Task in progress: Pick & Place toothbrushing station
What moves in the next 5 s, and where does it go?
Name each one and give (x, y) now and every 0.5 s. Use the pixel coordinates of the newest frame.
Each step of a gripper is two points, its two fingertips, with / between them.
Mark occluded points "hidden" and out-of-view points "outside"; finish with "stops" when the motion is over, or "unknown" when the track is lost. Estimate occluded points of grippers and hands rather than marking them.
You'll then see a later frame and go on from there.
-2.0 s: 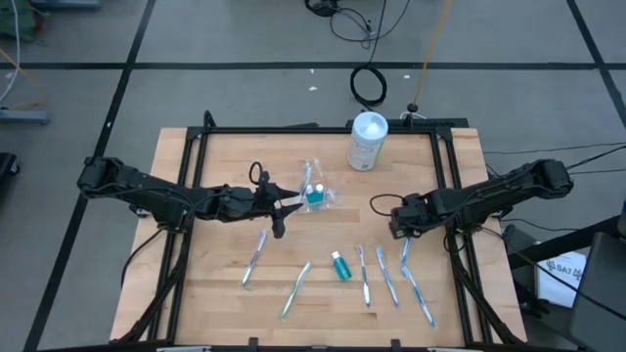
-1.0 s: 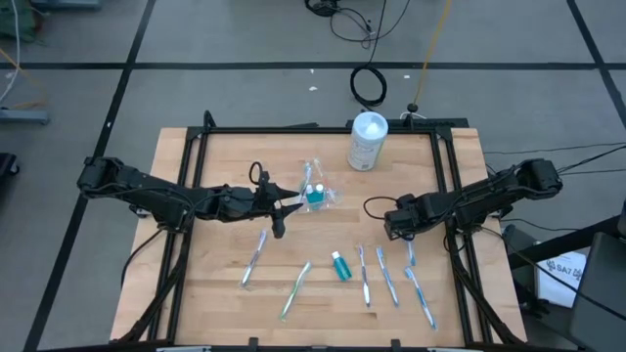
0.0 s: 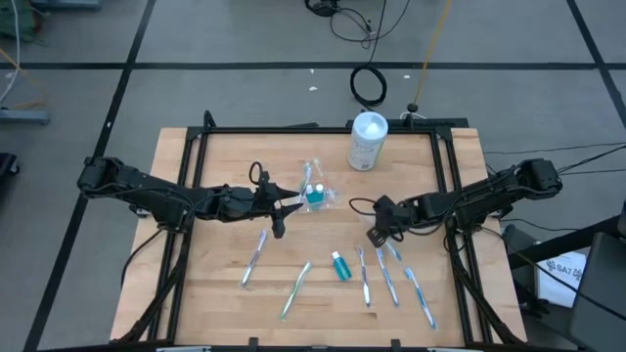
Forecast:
light blue toothbrush: (383, 239) (361, 224) (344, 210) (341, 196) (339, 180) (334, 178) stops
robot's left gripper: (300, 194)/(303, 204) (300, 194)/(303, 204) (300, 194)/(303, 204) (300, 194)/(303, 204) (300, 194)/(303, 203) (300, 194)/(303, 203) (300, 194)/(303, 203) (300, 194)/(303, 203) (299, 194)/(303, 204) (282, 185)/(288, 192) (262, 178)/(270, 180)
robot's right gripper: (373, 229)/(374, 228) (352, 217)/(353, 216) (337, 207)/(337, 205) (334, 188)/(335, 186) (336, 169)/(337, 168) (329, 168)/(329, 167) (331, 174)/(331, 172) (333, 178)/(334, 177) (333, 182)/(336, 177) stops

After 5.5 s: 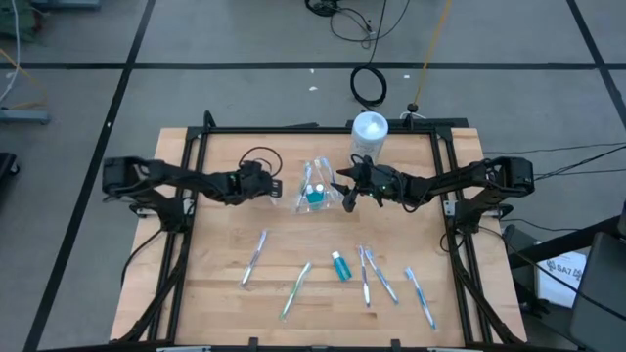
white and lilac toothbrush: (267, 185) (265, 181) (263, 179) (265, 177) (274, 175) (284, 175) (294, 176) (303, 175) (307, 174) (306, 180) (305, 183)
robot's left gripper: (263, 180)/(271, 181) (260, 178)/(268, 179) (262, 180)/(263, 180) (264, 181)/(265, 181) (271, 176)/(271, 176) (291, 179)/(291, 179) (294, 173)/(295, 174) (304, 173)/(304, 173) (306, 174)/(306, 174) (307, 183)/(308, 185) (303, 183)/(304, 184)

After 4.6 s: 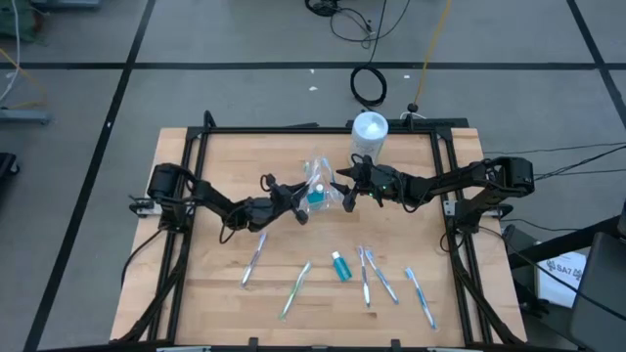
robot's left gripper: (307, 184)/(308, 185) (303, 186)/(305, 187) (300, 185)/(307, 191) (296, 185)/(304, 193) (291, 188)/(297, 198) (294, 188)/(300, 197) (290, 190)/(296, 200) (293, 185)/(299, 194) stops
robot's right gripper: (330, 182)/(336, 172) (330, 182)/(336, 172) (330, 182)/(336, 172) (330, 184)/(336, 173) (336, 196)/(340, 183) (339, 211)/(342, 197) (349, 235)/(353, 222) (387, 268)/(393, 257) (412, 281)/(421, 273) (415, 287)/(422, 277) (414, 282)/(419, 275)

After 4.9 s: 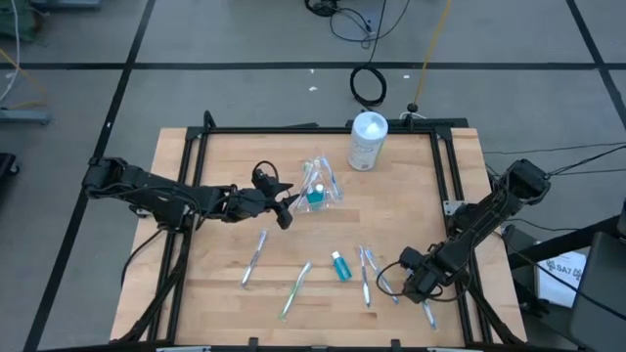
blue and white toothbrush: (422, 297) (424, 291) (419, 280) (388, 243) (357, 204) (341, 189) (337, 188) (335, 183) stops
robot's left gripper: (294, 185)/(300, 194) (296, 188)/(302, 197) (297, 187)/(302, 197) (297, 187)/(303, 196) (297, 187)/(303, 196) (297, 184)/(303, 193) (297, 184)/(303, 193) (297, 184)/(303, 194) (296, 184)/(302, 194) (297, 191)/(302, 201) (294, 207)/(299, 217)
robot's right gripper: (414, 283)/(419, 275) (415, 277)/(417, 274) (406, 267)/(407, 266) (379, 229)/(380, 229) (352, 181)/(353, 180) (336, 173)/(336, 173) (335, 177)/(336, 176) (334, 180)/(338, 175) (333, 181)/(338, 174) (337, 182)/(343, 174) (342, 211)/(344, 203)

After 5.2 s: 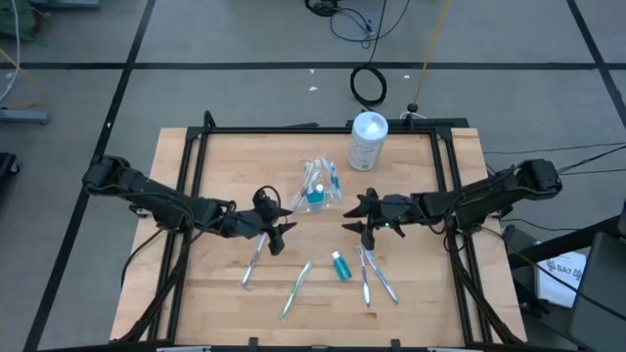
purple and white toothbrush: (254, 258) (254, 258) (254, 258) (254, 258) (254, 258) (253, 257) (252, 256) (253, 253) (267, 238) (289, 205) (297, 183)
robot's left gripper: (293, 212)/(297, 222) (292, 215)/(296, 225) (266, 226)/(274, 232) (255, 241)/(264, 247) (254, 238)/(263, 243) (252, 239)/(261, 244) (252, 239)/(261, 243) (261, 240)/(262, 241) (278, 235)/(278, 235) (295, 194)/(295, 195) (307, 172)/(308, 173)

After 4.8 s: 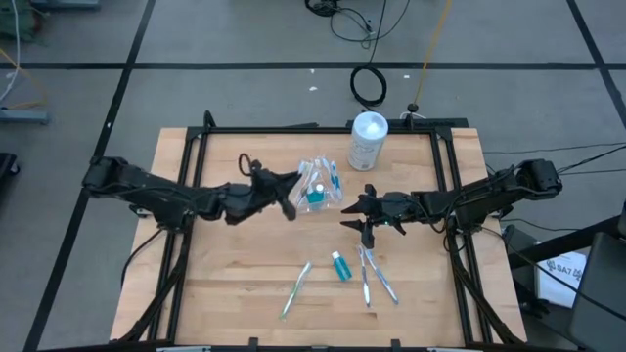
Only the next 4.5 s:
robot's left gripper: (300, 175)/(301, 175) (315, 173)/(316, 173) (310, 177)/(310, 177) (304, 181)/(307, 184) (301, 183)/(304, 186) (300, 186)/(303, 187) (299, 185)/(306, 190) (298, 184)/(306, 191) (295, 186)/(303, 194) (294, 187)/(302, 196)
robot's right gripper: (341, 221)/(342, 212) (341, 221)/(342, 212) (341, 221)/(342, 212) (340, 221)/(341, 211) (340, 221)/(341, 211) (340, 221)/(341, 211) (341, 227)/(342, 215) (339, 246)/(340, 232) (324, 257)/(328, 244) (331, 255)/(339, 245)

